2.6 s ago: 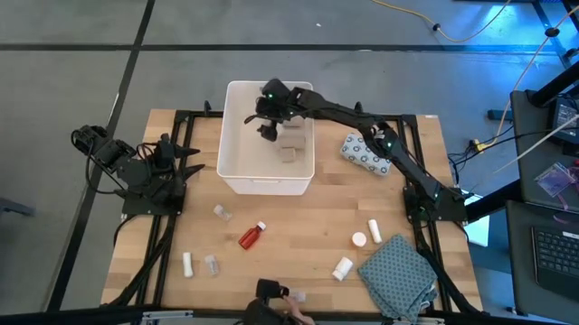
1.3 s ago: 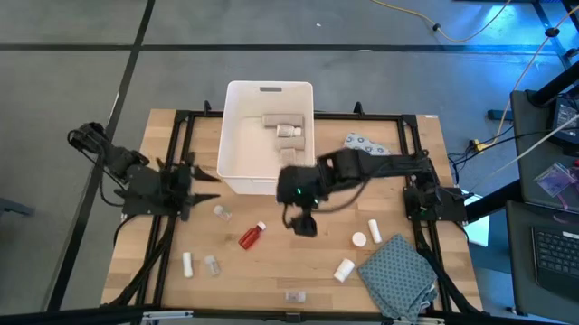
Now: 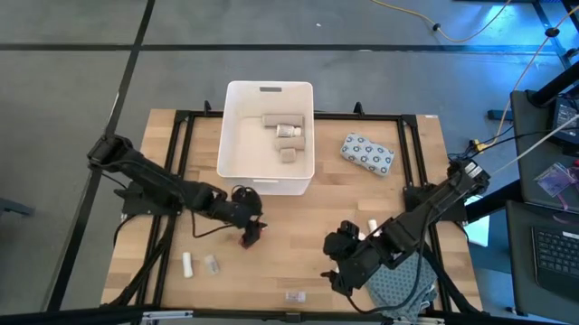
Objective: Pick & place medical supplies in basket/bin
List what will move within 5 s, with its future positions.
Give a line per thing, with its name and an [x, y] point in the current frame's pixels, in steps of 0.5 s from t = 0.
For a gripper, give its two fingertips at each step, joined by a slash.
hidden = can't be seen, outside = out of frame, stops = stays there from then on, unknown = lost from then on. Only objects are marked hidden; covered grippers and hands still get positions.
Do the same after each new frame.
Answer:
red bottle with white cap: [252, 236] [252, 236] [252, 236] [252, 236] [252, 236] [249, 236] [247, 236] [262, 246] [258, 254] [256, 256] [258, 251]
robot's left gripper: [263, 215]/[267, 225] [268, 216]/[272, 227] [262, 214]/[270, 226] [258, 216]/[267, 227] [256, 220]/[265, 231] [257, 223]/[261, 230] [257, 227]/[260, 233] [276, 239]/[276, 246] [274, 253]/[269, 258] [276, 248]/[272, 253] [276, 245]/[272, 250]
robot's right gripper: [322, 274]/[327, 248] [323, 274]/[327, 248] [323, 273]/[327, 247] [322, 273]/[327, 247] [319, 268]/[324, 242] [317, 262]/[321, 236] [316, 261]/[321, 235] [305, 269]/[305, 240] [284, 269]/[280, 237] [275, 263]/[271, 234] [271, 257]/[268, 236]

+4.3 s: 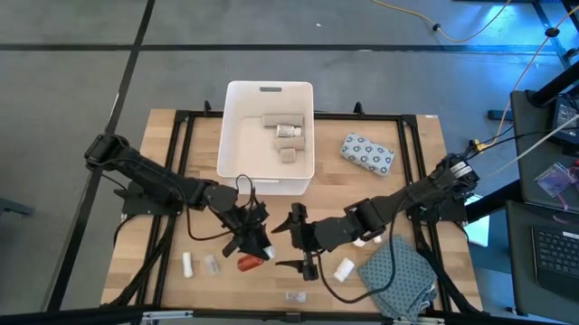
red bottle with white cap: [255, 259] [258, 252] [259, 251] [261, 246] [266, 186] [265, 122] [271, 135] [271, 139] [267, 141] [263, 147] [261, 150]
robot's left gripper: [274, 253]/[269, 258] [277, 245]/[272, 250] [278, 243]/[273, 248] [275, 231]/[267, 237] [245, 162]/[235, 171] [241, 155]/[237, 164] [241, 146]/[241, 154] [241, 141]/[241, 150] [241, 141]/[241, 150] [240, 144]/[240, 152] [239, 147]/[240, 155]
robot's right gripper: [276, 263]/[272, 233] [273, 259]/[269, 235] [270, 251]/[268, 239] [273, 249]/[271, 239] [277, 187]/[278, 177] [269, 125]/[272, 118] [274, 136]/[276, 130] [275, 138]/[277, 130] [266, 135]/[269, 124] [259, 125]/[263, 112] [254, 140]/[258, 126]

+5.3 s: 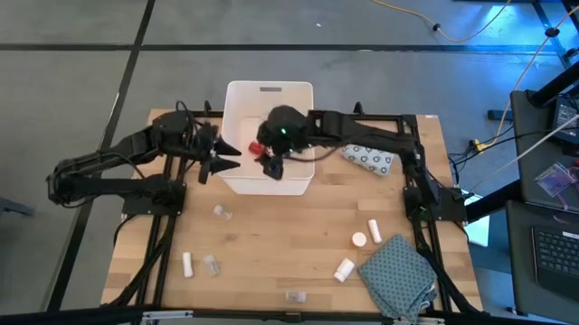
robot's left gripper: [241, 155]/[240, 165] [242, 191]/[239, 204] [224, 209]/[222, 220] [218, 214]/[218, 225] [220, 209]/[219, 226] [225, 210]/[223, 226] [220, 207]/[219, 219] [221, 216]/[221, 224] [245, 206]/[246, 216] [258, 141]/[261, 150] [259, 140]/[261, 147]
robot's right gripper: [255, 162]/[259, 146] [297, 222]/[300, 204] [311, 250]/[316, 232] [308, 252]/[313, 235] [305, 248]/[310, 231] [303, 245]/[308, 228] [303, 244]/[308, 227] [310, 246]/[315, 229] [318, 237]/[323, 221] [313, 221]/[318, 205] [311, 218]/[318, 202]

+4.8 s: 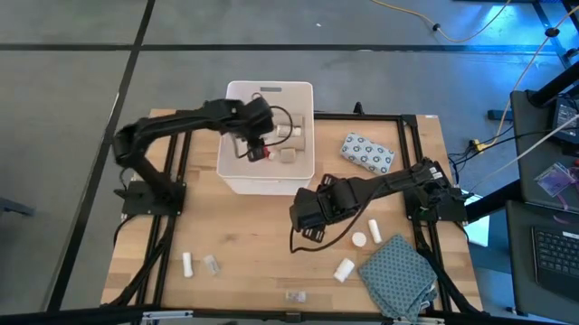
orange pill bottle with white cap: [358, 240] [358, 240] [358, 240] [358, 240] hidden hidden hidden hidden hidden [268, 166] [251, 125]
robot's left gripper: [260, 135]/[262, 143] [258, 144]/[260, 152] [256, 143]/[258, 151] [256, 139]/[259, 151] [254, 127]/[260, 139] [244, 142]/[248, 156] [244, 150]/[248, 165] [244, 154]/[247, 170] [222, 143]/[226, 158] [202, 129]/[207, 143] [203, 129]/[208, 143]
robot's right gripper: [311, 217]/[318, 202] [311, 218]/[319, 203] [329, 238]/[337, 223] [348, 240]/[360, 229] [352, 245]/[365, 236] [355, 242]/[370, 232] [352, 245]/[366, 234] [353, 245]/[363, 239] [315, 241]/[322, 232] [268, 162]/[273, 150] [249, 129]/[255, 122]

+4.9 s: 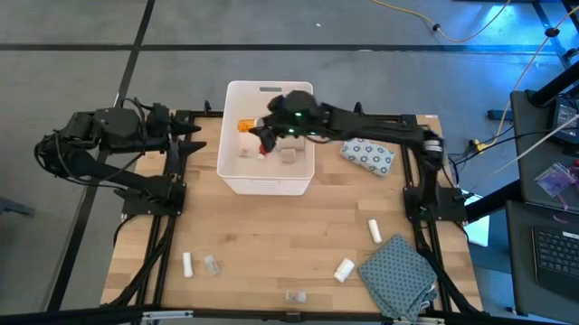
orange pill bottle with white cap: [250, 125] [256, 128] [256, 130] [255, 140] [252, 146] stops
robot's left gripper: [203, 129]/[208, 143] [202, 129]/[207, 143] [202, 128]/[207, 143] [202, 128]/[207, 142] [203, 133]/[207, 148] [209, 144]/[211, 160] [225, 212]/[219, 227] [221, 255]/[209, 266] [218, 257]/[208, 269] [211, 250]/[199, 265] [214, 259]/[201, 274]
robot's right gripper: [250, 129]/[256, 121] [255, 131]/[262, 126] [256, 133]/[264, 128] [255, 137]/[263, 132] [241, 130]/[248, 122] [249, 155]/[255, 140] [278, 229]/[283, 209] [287, 249]/[295, 227] [292, 248]/[300, 227] stops

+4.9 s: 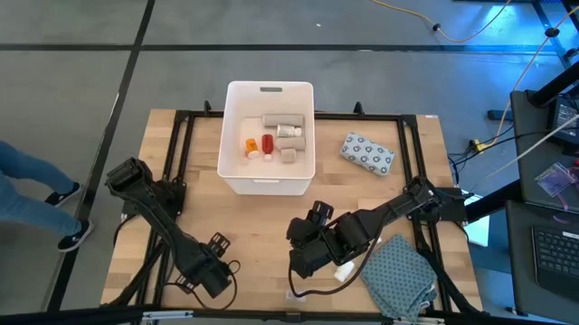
robot's left gripper: [214, 257]/[201, 272] [218, 256]/[207, 270] [218, 259]/[210, 268] [219, 262]/[212, 270] [220, 262]/[213, 271] [217, 262]/[211, 270] [230, 226]/[228, 237] [258, 149]/[260, 160] [272, 135]/[273, 144] [271, 145]/[273, 152] [270, 147]/[272, 154]
robot's right gripper: [294, 245]/[302, 224] [294, 245]/[302, 224] [293, 243]/[302, 222] [294, 243]/[302, 222] [294, 243]/[302, 222] [294, 243]/[302, 222] [293, 240]/[301, 219] [296, 225]/[304, 206] [306, 233]/[316, 214] stops

